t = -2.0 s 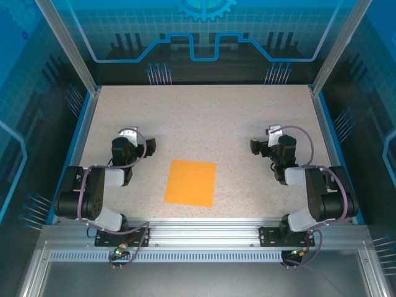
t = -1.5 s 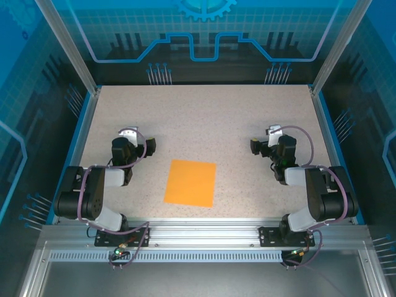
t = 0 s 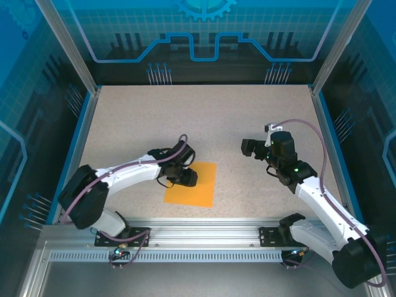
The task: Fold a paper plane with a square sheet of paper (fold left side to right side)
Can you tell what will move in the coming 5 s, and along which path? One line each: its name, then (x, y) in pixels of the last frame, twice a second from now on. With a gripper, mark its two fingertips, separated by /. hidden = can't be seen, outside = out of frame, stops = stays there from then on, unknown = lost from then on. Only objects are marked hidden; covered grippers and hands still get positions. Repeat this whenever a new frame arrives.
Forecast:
orange square paper sheet: (191, 183) (192, 181) (197, 176) (204, 165) (204, 165) (204, 165) (204, 165) (203, 164) (202, 163) (205, 157) (212, 135)
robot's left gripper: (184, 181)/(193, 182) (192, 181)/(198, 183) (198, 174)/(204, 176) (205, 158)/(212, 160) (198, 152)/(207, 153) (189, 170)/(197, 169) (187, 176)/(194, 175) (187, 175)/(195, 174) (188, 174)/(196, 173) (174, 159)/(188, 155) (174, 138)/(182, 135)
robot's right gripper: (246, 141)/(268, 142) (250, 141)/(272, 143) (252, 141)/(275, 143) (253, 144)/(275, 147) (236, 152)/(257, 153) (212, 150)/(232, 148) (206, 154)/(225, 151) (201, 159)/(219, 156) (205, 161)/(214, 159) (207, 154)/(210, 153) (213, 137)/(215, 135)

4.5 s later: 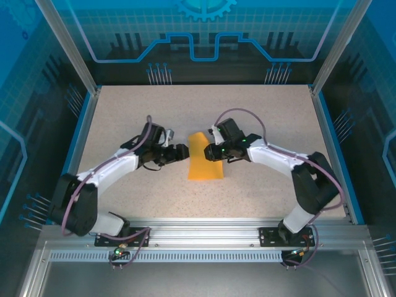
orange square paper sheet: (205, 157) (212, 135) (204, 135) (201, 133) (208, 146) (206, 164) (203, 170) (203, 169) (206, 169) (208, 169) (209, 169)
robot's left gripper: (174, 159)/(188, 155) (174, 138)/(182, 135) (181, 135)/(186, 136) (185, 136)/(186, 138) (192, 144)/(192, 144) (191, 165)/(191, 165) (188, 169)/(188, 169) (187, 170)/(191, 168) (197, 168)/(207, 165) (200, 169)/(209, 167) (204, 169)/(206, 168)
robot's right gripper: (206, 155)/(210, 154) (213, 137)/(215, 135) (207, 138)/(208, 136) (208, 135)/(209, 132) (217, 137)/(225, 132) (224, 154)/(237, 153) (221, 165)/(226, 165) (217, 166)/(222, 167) (218, 167)/(222, 167) (219, 166)/(224, 167) (212, 158)/(220, 159)

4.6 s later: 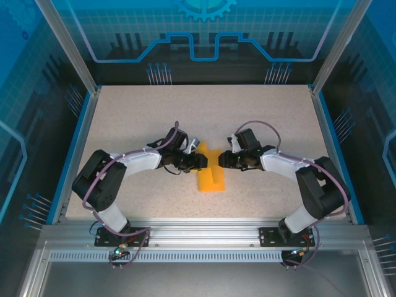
robot's right gripper: (219, 162)/(225, 163) (210, 159)/(219, 161) (212, 161)/(213, 162) (217, 163)/(217, 163) (221, 166)/(221, 166) (221, 167)/(221, 167) (223, 164)/(229, 165) (240, 159)/(249, 160) (242, 160)/(252, 162) stops

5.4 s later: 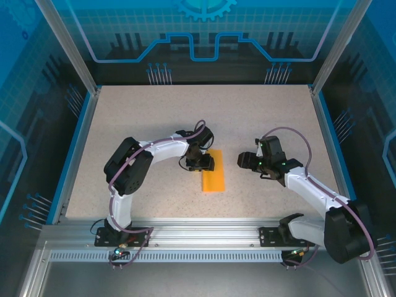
robot's left gripper: (200, 171)/(210, 171) (200, 171)/(210, 171) (200, 171)/(210, 171) (200, 171)/(210, 170) (200, 171)/(210, 170) (200, 171)/(210, 170) (200, 171)/(210, 170) (199, 170)/(212, 170) (208, 164)/(215, 164) (210, 172)/(215, 171) (204, 175)/(207, 174)
robot's right gripper: (240, 160)/(253, 163) (240, 160)/(252, 163) (240, 160)/(252, 163) (239, 160)/(251, 163) (236, 163)/(247, 165) (223, 166)/(224, 166) (220, 169)/(221, 169) stops

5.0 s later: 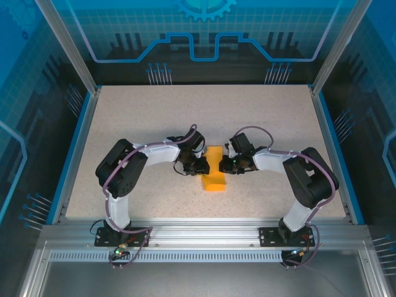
robot's left gripper: (204, 175)/(207, 174) (197, 174)/(200, 174) (206, 168)/(209, 167) (206, 173)/(209, 172) (206, 173)/(209, 172) (206, 173)/(209, 172) (205, 174)/(208, 173) (203, 181)/(206, 181) (199, 186)/(202, 186) (204, 181)/(207, 181) (205, 184)/(208, 184)
robot's right gripper: (221, 170)/(221, 170) (221, 170)/(221, 170) (221, 170)/(221, 170) (221, 170)/(221, 170) (218, 166)/(218, 166) (212, 164)/(212, 164) stops

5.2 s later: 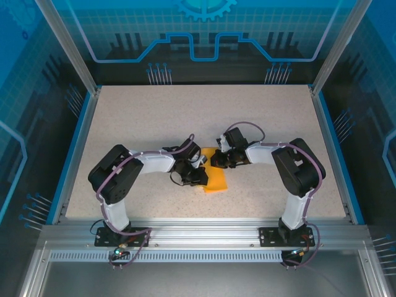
robot's left gripper: (205, 186)/(207, 186) (203, 193)/(205, 193) (205, 190)/(207, 190) (204, 193)/(206, 193) (208, 180)/(209, 179) (208, 180)/(209, 180) (208, 180)/(209, 180) (208, 180)/(209, 180) (209, 177)/(210, 177) (209, 170)/(209, 170) (207, 166)/(207, 166)
robot's right gripper: (212, 165)/(212, 165) (211, 165)/(211, 165) (211, 165)/(211, 165) (211, 165)/(211, 165) (211, 165)/(211, 165) (211, 165)/(211, 165) (216, 160)/(217, 161) (218, 179)/(218, 179) (219, 184)/(219, 184) stops

